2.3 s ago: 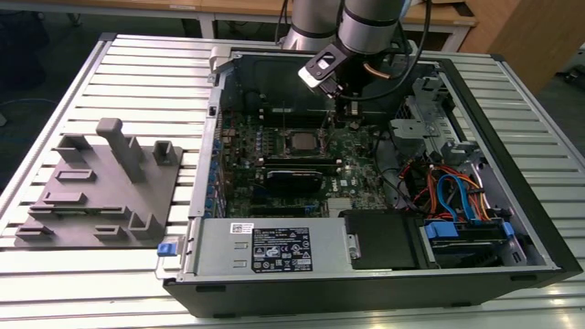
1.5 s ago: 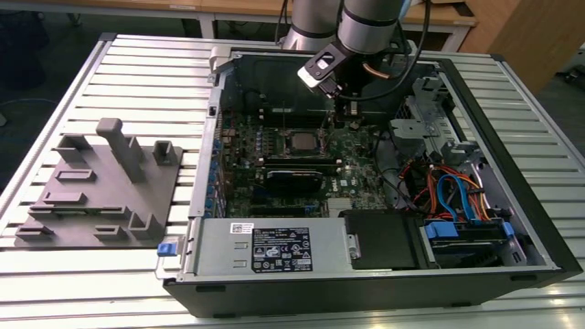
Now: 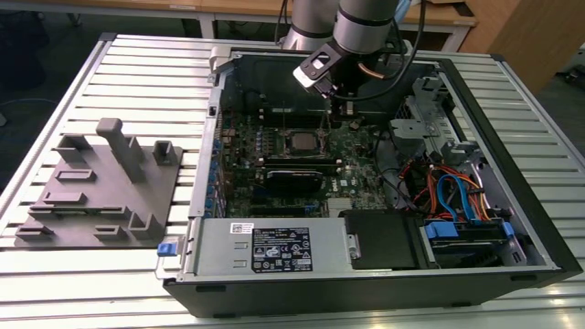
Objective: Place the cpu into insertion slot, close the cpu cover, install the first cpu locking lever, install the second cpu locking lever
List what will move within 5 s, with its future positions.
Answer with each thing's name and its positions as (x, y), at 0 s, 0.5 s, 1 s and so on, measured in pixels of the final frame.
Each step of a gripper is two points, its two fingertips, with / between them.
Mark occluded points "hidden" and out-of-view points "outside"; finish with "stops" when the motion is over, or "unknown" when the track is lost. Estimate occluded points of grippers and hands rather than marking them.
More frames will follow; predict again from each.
metal cpu locking lever: (327, 137) (327, 137) (326, 137) (325, 137) (324, 137) (324, 137) (322, 137) (320, 137) (317, 138) (314, 138) (311, 140)
gripper: (333, 132)/(333, 132) (331, 132)/(331, 132) (329, 132)/(329, 132) (329, 132)/(329, 132) (328, 132)/(328, 132) (328, 132)/(328, 132) (326, 132)/(326, 132) (321, 133)/(320, 133) (316, 136)/(316, 135) (311, 137)/(310, 137) (305, 138)/(304, 137)

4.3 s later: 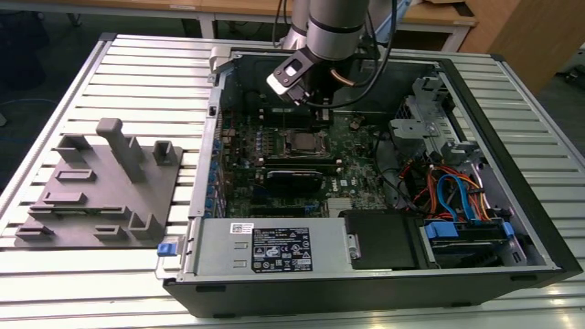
metal cpu locking lever: (315, 138) (312, 139) (309, 140) (307, 143) (305, 146) (305, 149) stops
gripper: (313, 137)/(313, 136) (307, 137)/(307, 137) (301, 138)/(301, 138) (296, 141)/(296, 141) (293, 144)/(293, 144) stops

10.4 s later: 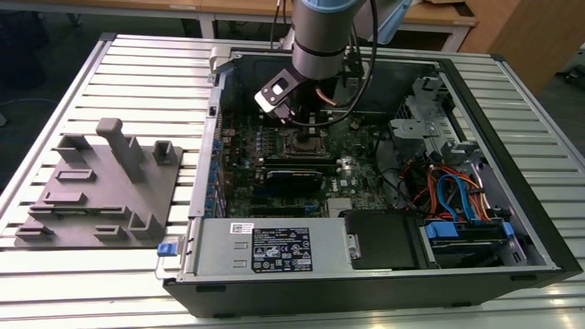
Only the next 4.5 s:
gripper: (302, 145)/(302, 145) (302, 145)/(302, 145) (302, 145)/(302, 145) (303, 145)/(302, 145) (303, 144)/(303, 143) (303, 141)/(303, 141) (304, 138)/(304, 137) (304, 134)/(304, 133) stops

